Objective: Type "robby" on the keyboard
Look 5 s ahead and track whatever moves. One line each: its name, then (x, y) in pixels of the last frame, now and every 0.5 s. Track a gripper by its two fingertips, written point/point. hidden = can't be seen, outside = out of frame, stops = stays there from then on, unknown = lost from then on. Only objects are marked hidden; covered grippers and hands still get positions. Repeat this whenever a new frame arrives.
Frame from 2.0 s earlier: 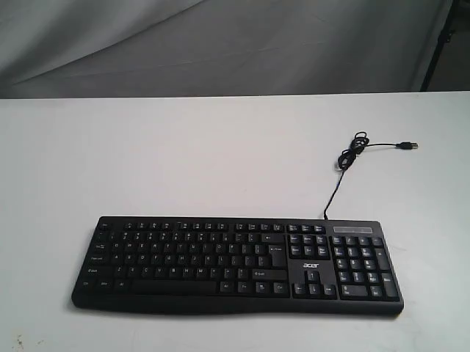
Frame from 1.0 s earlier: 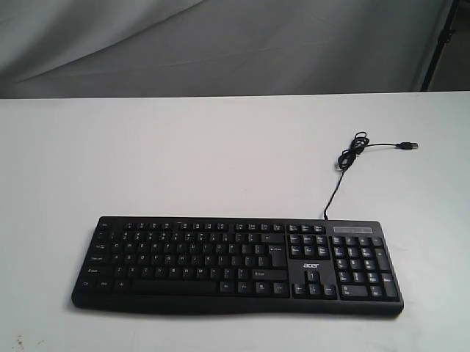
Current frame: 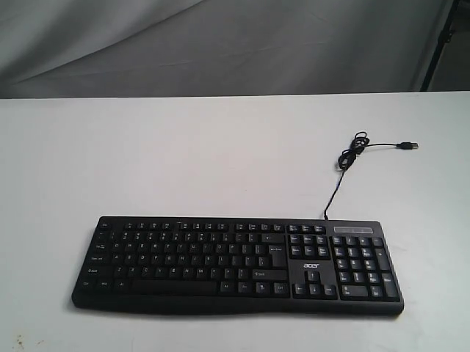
robot's right gripper: outside (216, 19)/(216, 19) outside (176, 107)/(176, 107) (157, 187)/(157, 187) (144, 214)/(144, 214) (150, 237)/(150, 237) (147, 243)/(147, 243) stops

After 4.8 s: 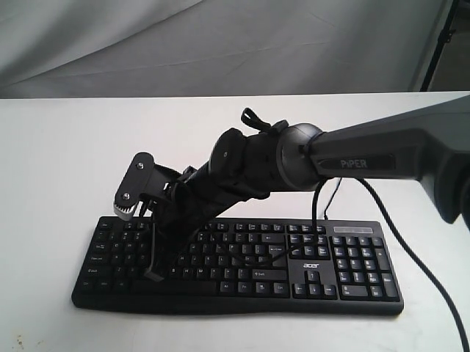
robot's right gripper: (147, 240)/(147, 240) (147, 242)/(147, 242) (144, 237)/(144, 237) (170, 212)/(170, 212) (210, 218)/(210, 218) (212, 228)/(212, 228) (213, 230)/(213, 230) (214, 236)/(214, 236) (213, 237)/(213, 237) (214, 245)/(214, 245) (213, 244)/(213, 244)

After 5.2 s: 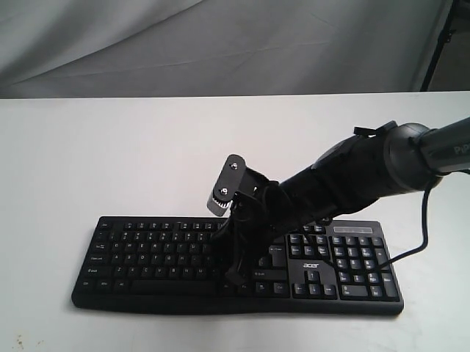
robot's right gripper: (214, 247)/(214, 247) (214, 247)/(214, 247) (187, 244)/(187, 244) (166, 255)/(166, 255) (164, 264)/(164, 264) (168, 270)/(168, 270) (169, 268)/(169, 268) (170, 271)/(170, 271) (169, 271)/(169, 271) (167, 266)/(167, 266) (169, 270)/(169, 270)

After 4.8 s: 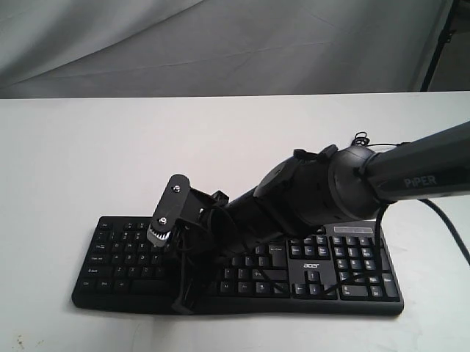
robot's right gripper: (168, 267)/(168, 267) (169, 270)/(169, 270) (162, 248)/(162, 248) (172, 236)/(172, 236) (175, 219)/(175, 219) (174, 245)/(174, 245) (177, 241)/(177, 241) (179, 246)/(179, 246) (172, 224)/(172, 224) (221, 97)/(221, 97) outside

